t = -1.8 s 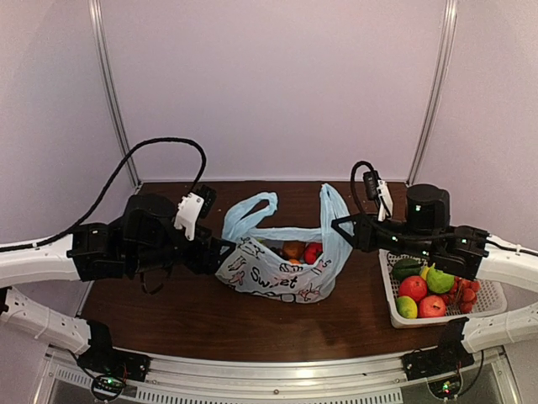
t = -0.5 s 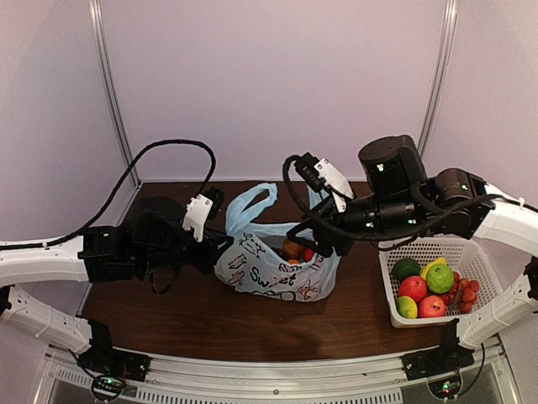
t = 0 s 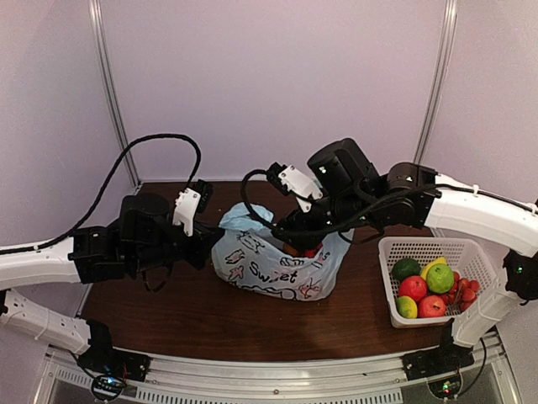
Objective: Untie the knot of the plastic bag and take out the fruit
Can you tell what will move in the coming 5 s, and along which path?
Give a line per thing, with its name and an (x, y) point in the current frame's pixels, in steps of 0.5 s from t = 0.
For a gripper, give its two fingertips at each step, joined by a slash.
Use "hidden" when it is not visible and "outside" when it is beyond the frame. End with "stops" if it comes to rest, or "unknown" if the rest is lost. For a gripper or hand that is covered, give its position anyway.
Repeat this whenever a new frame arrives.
light blue plastic bag: (282, 255) (280, 253) (282, 246) (285, 235) (286, 233) (287, 234) (288, 236) (292, 232) (298, 221) (295, 223) (288, 236)
red apple: (313, 251) (311, 248) hidden hidden hidden hidden hidden hidden (328, 264) (334, 259) (331, 268)
robot's left gripper: (222, 231)/(222, 231) (223, 231)/(223, 231) (225, 229)/(225, 230) (218, 211)/(218, 211) (226, 176)/(231, 178) (218, 216)/(242, 218) (237, 233)/(265, 227) (242, 234)/(242, 234) (213, 208)/(213, 208) (216, 249)/(217, 249) (206, 216)/(230, 225)
robot's right gripper: (273, 234)/(290, 218) (278, 230)/(289, 217) (269, 225)/(278, 212) (289, 185)/(289, 185) (316, 159)/(316, 159) (308, 180)/(308, 180) (311, 177)/(311, 177) (320, 174)/(320, 174) (353, 129)/(353, 129) (337, 156)/(337, 156) (323, 163)/(340, 162)

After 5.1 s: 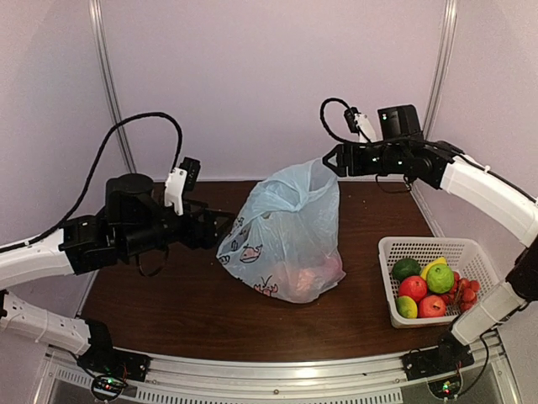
light blue plastic bag: (288, 237) (288, 237) (288, 237) (288, 237) (288, 234) (286, 235) (283, 238) (282, 238) (281, 238) (278, 240) (277, 253)
robot's left gripper: (209, 207)/(235, 218) (272, 208)/(302, 236) (296, 195)/(318, 215) (293, 198)/(303, 206) (290, 184)/(290, 184) (260, 166)/(260, 166) (255, 180)/(255, 180) (251, 178)/(251, 178) (246, 176)/(246, 176) (234, 178)/(234, 178) (227, 206)/(227, 206)
robot's right gripper: (324, 160)/(344, 159) (355, 158)/(378, 159) (362, 174)/(385, 176) (360, 179)/(382, 180) (356, 182)/(375, 181) (307, 197)/(325, 191) (280, 190)/(303, 184) (273, 200)/(293, 194) (280, 199)/(282, 199) (290, 243)/(290, 243) (313, 328)/(313, 328)

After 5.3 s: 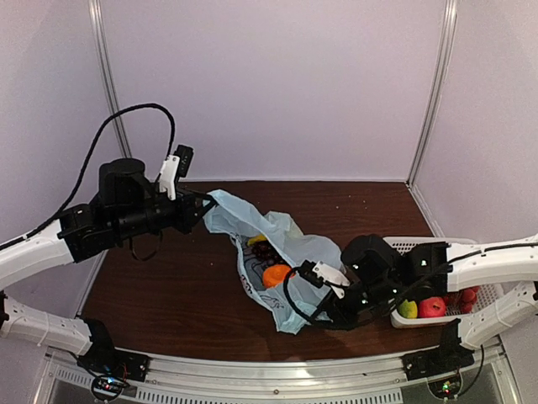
light blue plastic bag: (277, 259) (277, 250) (279, 250) (279, 249) (279, 248) (280, 246) stops
orange: (277, 277) (277, 277) (277, 277) (276, 277) (276, 277) (276, 275) hidden hidden (277, 241) (282, 242) (346, 192)
robot's left gripper: (215, 200)/(215, 200) (219, 201)/(219, 201) (220, 203)/(220, 204) (227, 200)/(227, 200) (224, 201)/(224, 201) (224, 201)/(224, 201) stops
robot's right gripper: (310, 323)/(313, 317) (285, 269)/(297, 254) (256, 259)/(271, 243) (267, 281)/(276, 267) (270, 275)/(282, 258) (274, 279)/(290, 257) (269, 279)/(286, 258) (265, 272)/(280, 255) (268, 248)/(286, 230) (267, 248)/(284, 230) (326, 187)/(349, 177)

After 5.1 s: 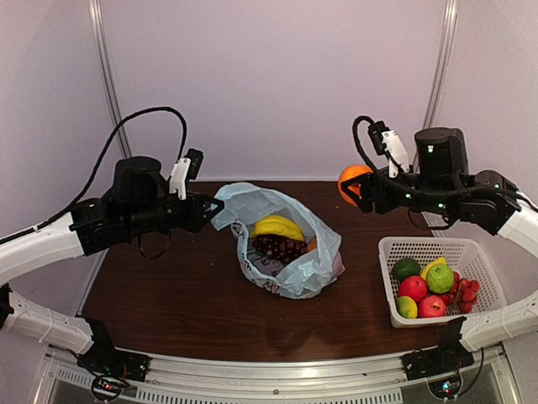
orange: (356, 184) (408, 248) (404, 260) (402, 263) stops
robot's right gripper: (343, 186)/(366, 178) (397, 239)/(419, 239) (392, 254)/(414, 256) (389, 256)/(417, 260) (390, 223)/(416, 228) (321, 225)/(336, 216) (264, 256)/(279, 242) (273, 254)/(284, 241) (273, 249)/(283, 234) (271, 240)/(281, 223) (271, 240)/(282, 222)

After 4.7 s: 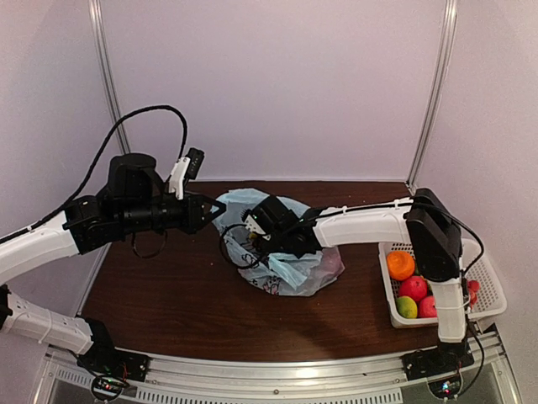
yellow banana bunch: (273, 232) (272, 231) (271, 229) (272, 224) (267, 229) (300, 229) (352, 224) (403, 219) (416, 243) (414, 263) (412, 268)
robot's right gripper: (272, 241)/(283, 223) (270, 233)/(280, 219) (270, 225)/(275, 218) (276, 217)/(282, 210) (269, 235)/(275, 228) (291, 197)/(298, 191) (362, 163)/(370, 160) (413, 197)/(420, 196) (426, 234)/(433, 235) (419, 254)/(427, 256) (415, 246)/(441, 254)

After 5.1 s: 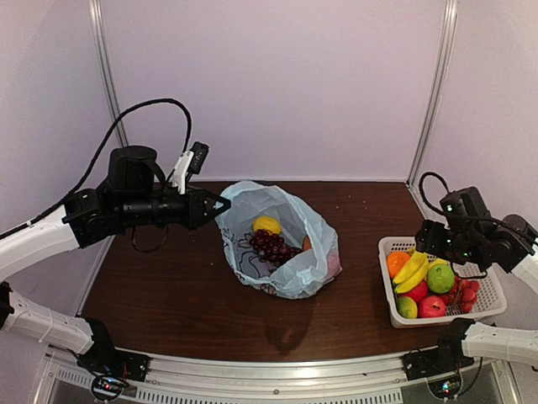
light blue plastic bag: (278, 241) (285, 253) (288, 256) (276, 252) (275, 252) stops
dark purple grape bunch: (273, 247) (271, 253) (270, 262) (266, 260) (265, 260) (264, 260) (264, 261) (264, 261) (266, 257) (269, 250) (272, 245)
yellow lemon: (266, 226) (260, 232) (250, 243) stops
robot's left gripper: (229, 204)/(229, 204) (241, 217)/(241, 217) (241, 219)/(241, 219) (229, 216)/(229, 216) (226, 215)/(226, 215) (224, 216)/(224, 216) (223, 215)/(223, 215) (223, 214)/(223, 214) (219, 213)/(219, 213) (219, 213)/(219, 213) (223, 217)/(223, 217)
robot's right gripper: (416, 236)/(442, 244) (382, 219)/(403, 222) (320, 239)/(335, 232) (269, 275)/(284, 261) (270, 267)/(280, 253) (271, 273)/(281, 253) (267, 277)/(278, 255) (268, 269)/(272, 261) (267, 261)/(269, 257) (267, 242)/(268, 240) (273, 225)/(275, 223)

